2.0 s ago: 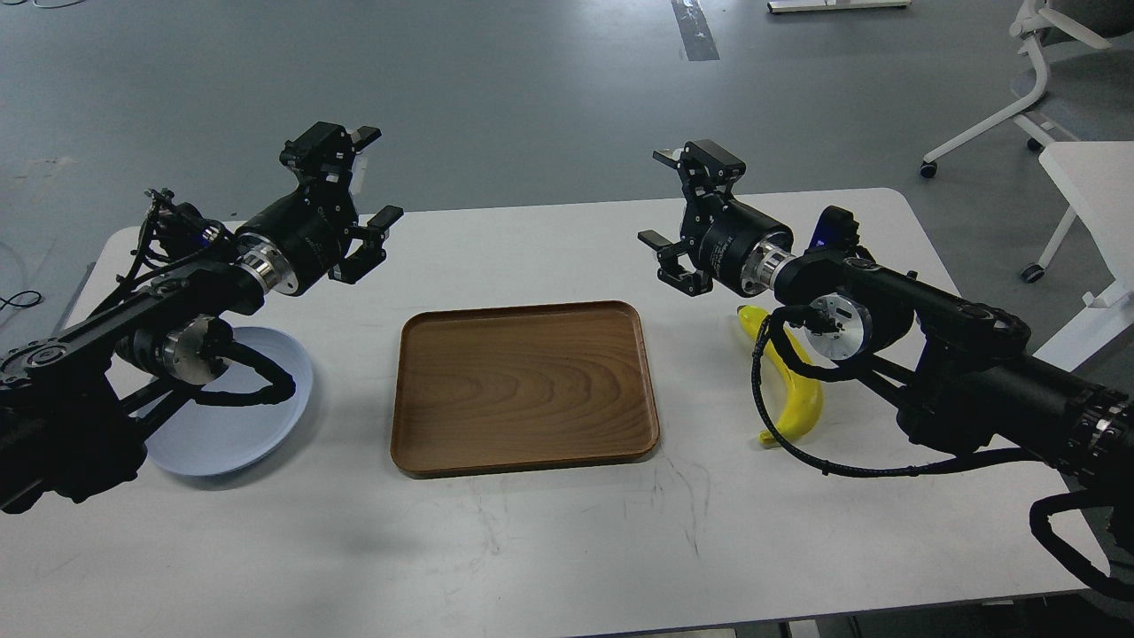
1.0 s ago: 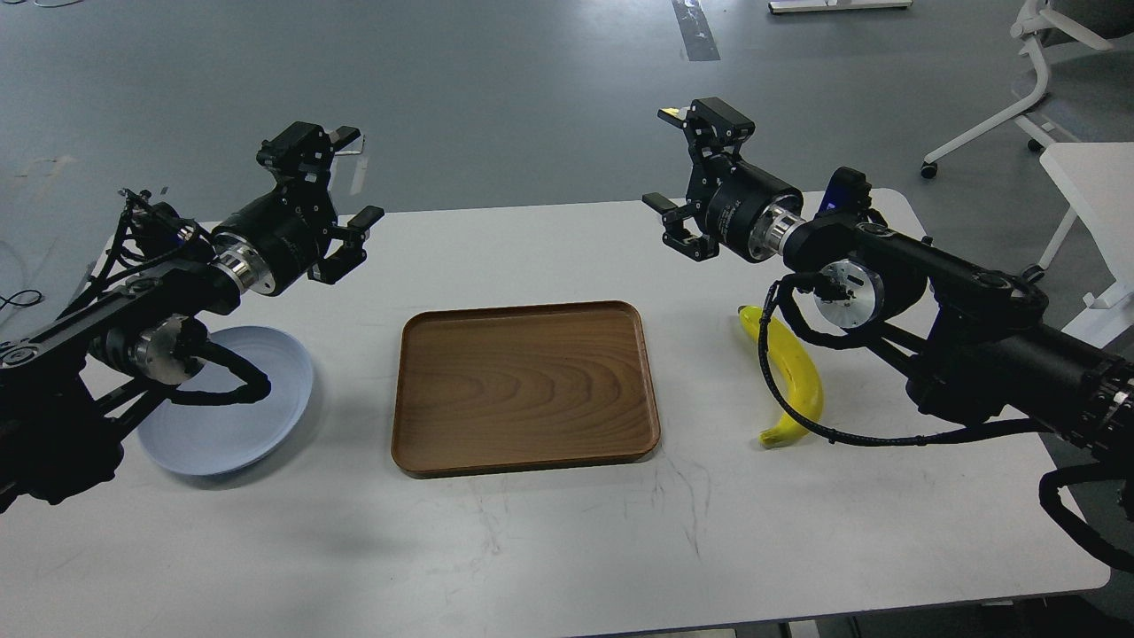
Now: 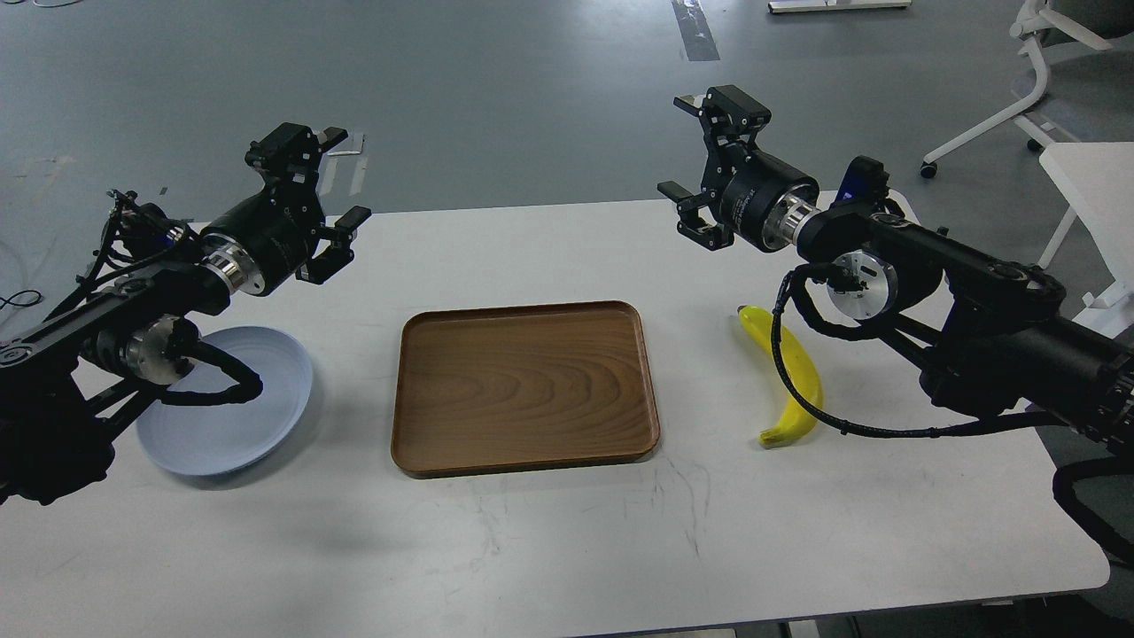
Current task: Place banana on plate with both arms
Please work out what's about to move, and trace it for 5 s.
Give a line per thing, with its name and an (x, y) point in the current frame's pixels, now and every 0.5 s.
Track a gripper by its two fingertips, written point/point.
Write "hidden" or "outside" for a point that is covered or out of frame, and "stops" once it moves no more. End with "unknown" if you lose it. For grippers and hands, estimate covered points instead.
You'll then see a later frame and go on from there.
light blue plate: (225, 401) (225, 401) (225, 401) (225, 401) (225, 401) (225, 401) (227, 401) (244, 390) (280, 335) (375, 330) (501, 345)
robot's left gripper: (335, 134)/(359, 206) (341, 132)/(352, 201) (291, 161)/(251, 196) (136, 315)/(61, 322) (178, 379)/(109, 389) (180, 394)/(117, 404) (160, 408)/(160, 408) (160, 388)/(160, 388) (189, 317)/(189, 317) (304, 292)/(304, 292) (432, 298)/(432, 298)
robot's right gripper: (685, 104)/(666, 183) (691, 100)/(671, 180) (741, 72)/(715, 154) (752, 70)/(724, 151) (756, 67)/(728, 149) (761, 64)/(733, 146) (775, 56)/(745, 140) (779, 52)/(749, 137) (788, 37)/(755, 122) outside/(760, 88) outside/(792, 82)

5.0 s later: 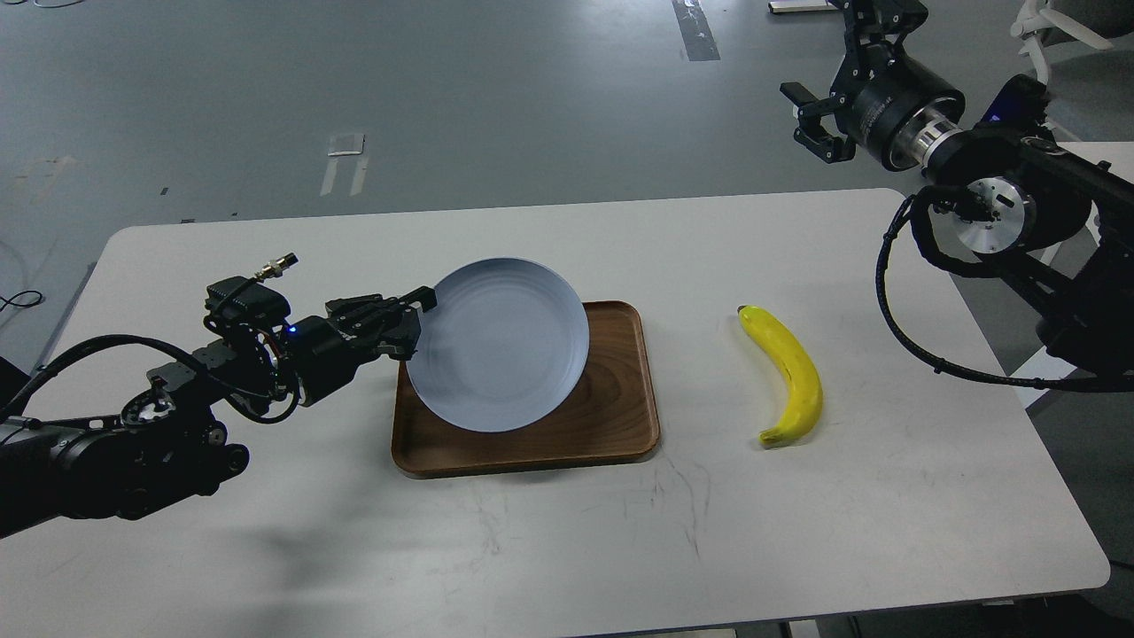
light blue plate: (498, 344) (551, 365) (550, 369) (536, 365) (539, 372) stops
robot's left gripper: (428, 296)/(428, 296) (496, 317)/(496, 317) (495, 321)/(491, 319) (509, 332)/(469, 312) (494, 274)/(444, 263) (415, 89)/(388, 140) (413, 64)/(432, 144) (418, 89)/(435, 167) (403, 106)/(420, 182) (378, 115)/(400, 192) (372, 123)/(393, 199)
robot's right gripper: outside/(791, 81) outside/(805, 78) outside/(817, 76) outside/(819, 74) outside/(823, 74) outside/(824, 77) (842, 15)/(805, 104) (764, 75)/(739, 157) (715, 126)/(700, 205) (788, 88)/(799, 158) (896, 188)/(959, 199)

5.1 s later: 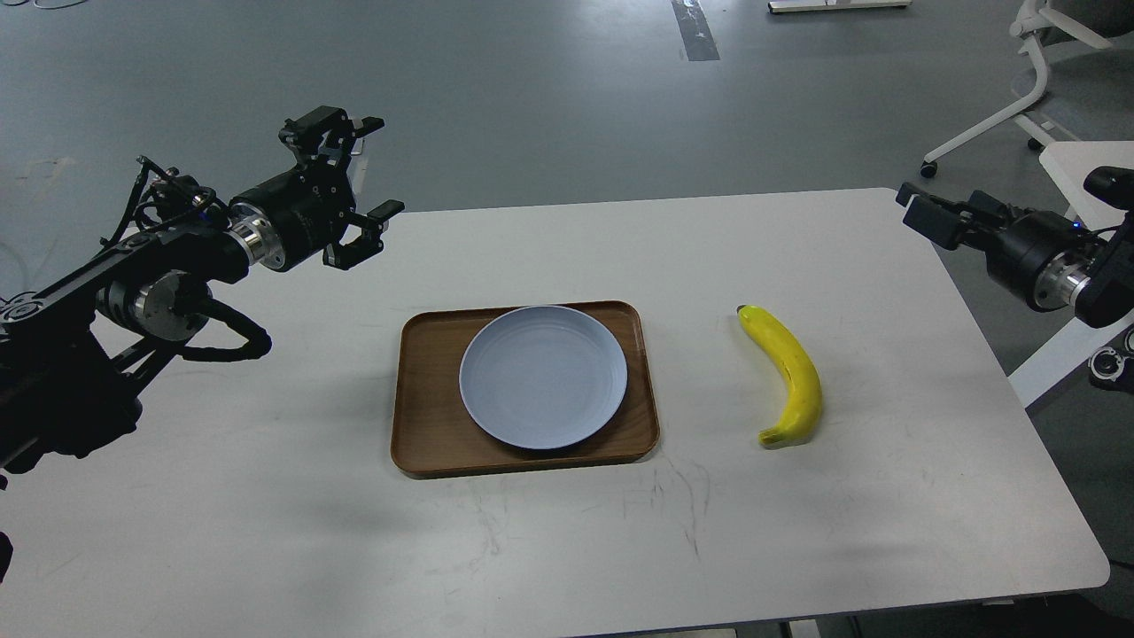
yellow banana: (788, 374) (788, 374) (788, 374) (788, 374) (788, 374) (788, 374) (789, 371) (792, 349) (784, 294) (638, 256) (549, 309)
robot's left gripper: (372, 123)/(393, 199) (372, 133)/(393, 208) (373, 139)/(393, 213) (375, 151)/(395, 224) (374, 150)/(394, 223) (369, 147)/(390, 221) (371, 146)/(392, 219) (373, 145)/(394, 219) (379, 148)/(399, 221) (381, 144)/(401, 219) (373, 131)/(396, 206)
robot's right gripper: (914, 199)/(979, 209) (932, 243)/(1003, 240) (922, 279)/(992, 266) (885, 294)/(952, 282) (818, 326)/(877, 316) (779, 360)/(832, 349) (779, 371)/(800, 366) (801, 362)/(801, 362) (788, 296)/(788, 296) (634, 239)/(634, 239) (556, 301)/(556, 301)

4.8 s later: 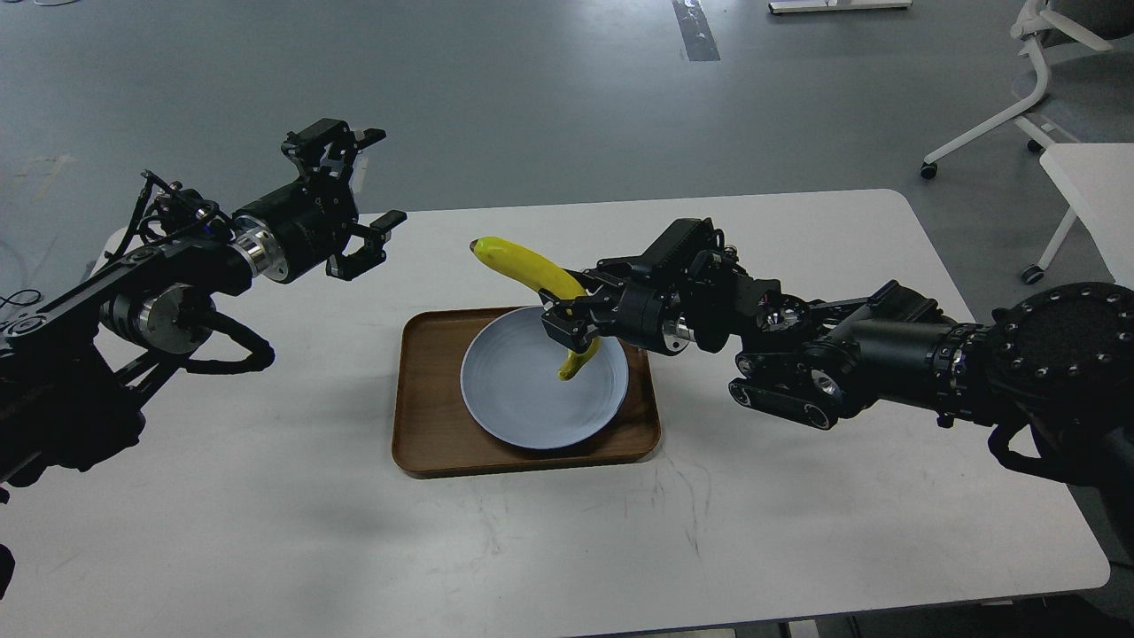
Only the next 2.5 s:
yellow banana: (549, 296) (549, 338) (547, 344) stops
robot's left gripper: (374, 135)/(396, 210) (363, 124)/(386, 201) (359, 125)/(382, 201) (360, 125)/(384, 201) (368, 136)/(392, 211) (364, 173)/(393, 245)
robot's right gripper: (555, 290)/(555, 290) (556, 331)/(556, 331) (539, 354)/(583, 313) (532, 250)/(588, 236) (682, 81)/(682, 158) (680, 151)/(668, 231)

